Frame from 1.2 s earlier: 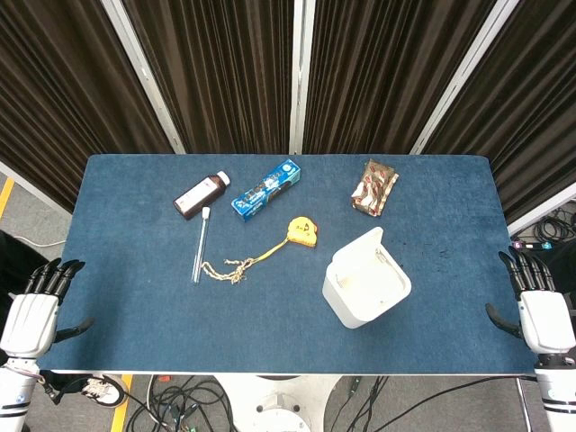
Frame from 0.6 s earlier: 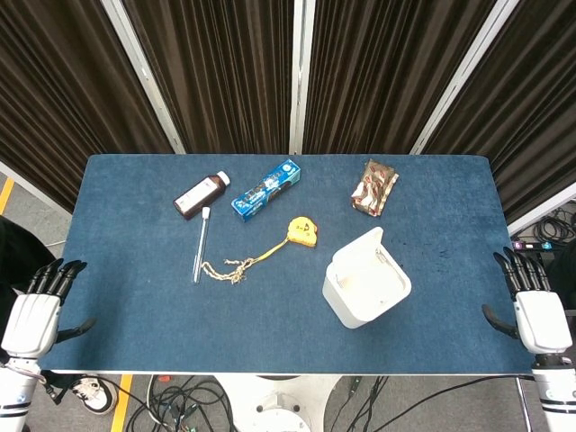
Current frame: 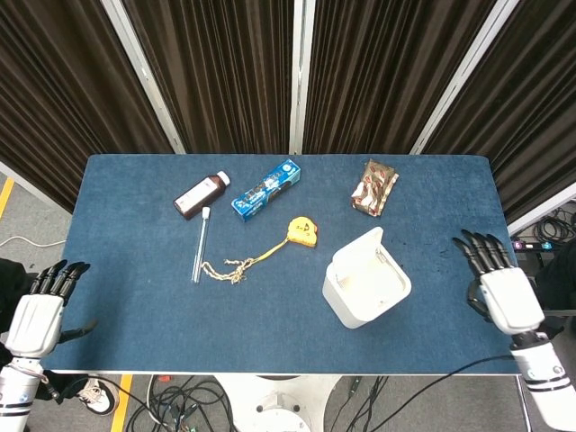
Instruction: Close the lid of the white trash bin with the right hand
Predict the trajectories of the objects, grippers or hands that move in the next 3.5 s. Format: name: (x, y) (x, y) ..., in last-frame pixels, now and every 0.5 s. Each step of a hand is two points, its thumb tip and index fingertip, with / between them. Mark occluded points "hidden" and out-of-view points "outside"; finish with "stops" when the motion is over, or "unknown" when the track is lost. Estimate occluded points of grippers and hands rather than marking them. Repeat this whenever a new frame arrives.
white trash bin lid: (361, 262) (361, 262) (361, 262) (362, 265) (365, 273) (367, 279) stops
right robot hand: (472, 283)/(453, 239) (404, 268)/(373, 228) (377, 265)/(341, 231) (377, 268)/(342, 237) (387, 283)/(351, 249) (405, 305)/(368, 271) (410, 315)/(374, 281) (420, 303)/(388, 268)

